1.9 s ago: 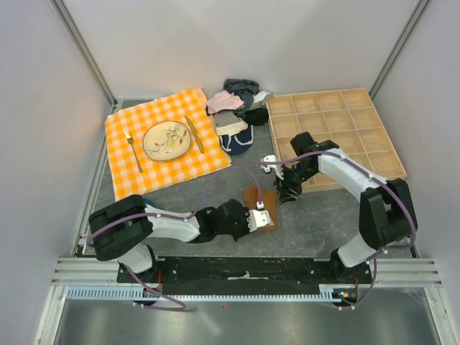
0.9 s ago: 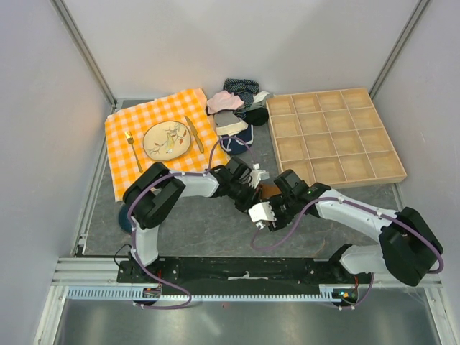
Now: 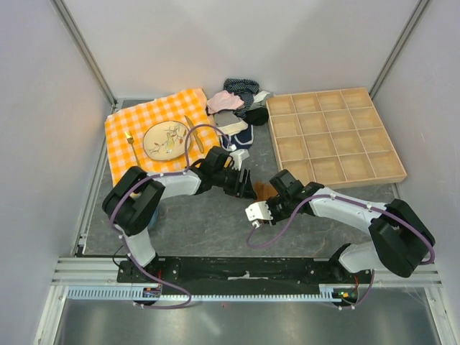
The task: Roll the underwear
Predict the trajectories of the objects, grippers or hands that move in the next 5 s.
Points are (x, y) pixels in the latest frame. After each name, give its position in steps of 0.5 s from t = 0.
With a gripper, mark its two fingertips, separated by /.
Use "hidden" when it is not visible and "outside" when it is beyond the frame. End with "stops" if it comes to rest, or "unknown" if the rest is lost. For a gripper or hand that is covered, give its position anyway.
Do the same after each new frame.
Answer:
brown underwear: (266, 198) (266, 203) (262, 210) (265, 218) (268, 218) (270, 217) (272, 216) (278, 225) (282, 228) (276, 211) (276, 207)
robot's left gripper: (247, 195)/(256, 198) (254, 196)/(254, 196) (244, 205)/(246, 205) (231, 207)/(237, 212) (258, 225)/(259, 240) (266, 227)/(266, 229) (266, 225)/(266, 225) (274, 231)/(274, 231) (274, 230)/(274, 230) (268, 212)/(268, 212) (270, 211)/(270, 211)
robot's right gripper: (270, 217)/(268, 213) (271, 218)/(269, 214) (268, 219)/(266, 215) (270, 227)/(268, 225) (271, 228)/(270, 226) (272, 228)/(271, 226) (282, 207)/(280, 199) (297, 212)/(296, 196) (303, 199)/(307, 183) (300, 206)/(301, 188) (281, 228)/(275, 211)

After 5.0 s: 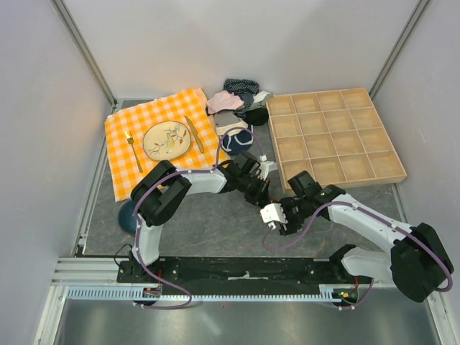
brown underwear: (276, 207) hidden hidden hidden (267, 202) (267, 202) (267, 203) (261, 212) (257, 217) (258, 216) (258, 212)
robot's left gripper: (270, 210)/(270, 210) (270, 207)/(270, 207) (269, 207)/(270, 207) (257, 197)/(263, 199) (257, 198)/(264, 202) (260, 199)/(267, 204) (266, 203)/(266, 203) (253, 215)/(253, 215) (249, 218)/(249, 218) (248, 217)/(248, 217) (235, 201)/(243, 205)
robot's right gripper: (281, 230)/(275, 213) (281, 226)/(276, 211) (281, 222)/(276, 207) (276, 210)/(274, 204) (276, 206)/(275, 202) (276, 206)/(275, 202) (276, 207)/(274, 202) (274, 217)/(271, 201) (265, 221)/(265, 207) (261, 216)/(262, 214) (261, 213)/(261, 213)

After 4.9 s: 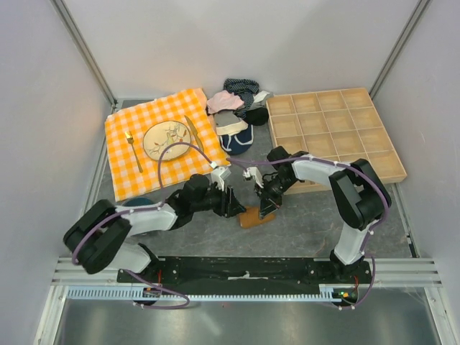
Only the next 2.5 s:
brown underwear: (257, 217) (271, 177) (289, 151) stops
robot's left gripper: (239, 205)/(245, 209) (213, 174)/(229, 183) (198, 181)/(214, 193) (197, 181)/(213, 193) (197, 182)/(213, 194) (194, 179)/(211, 192)
robot's right gripper: (260, 215)/(260, 215) (273, 180)/(273, 179) (299, 148)/(300, 148) (296, 153)/(296, 153) (294, 156)/(299, 152) (305, 127)/(314, 118)

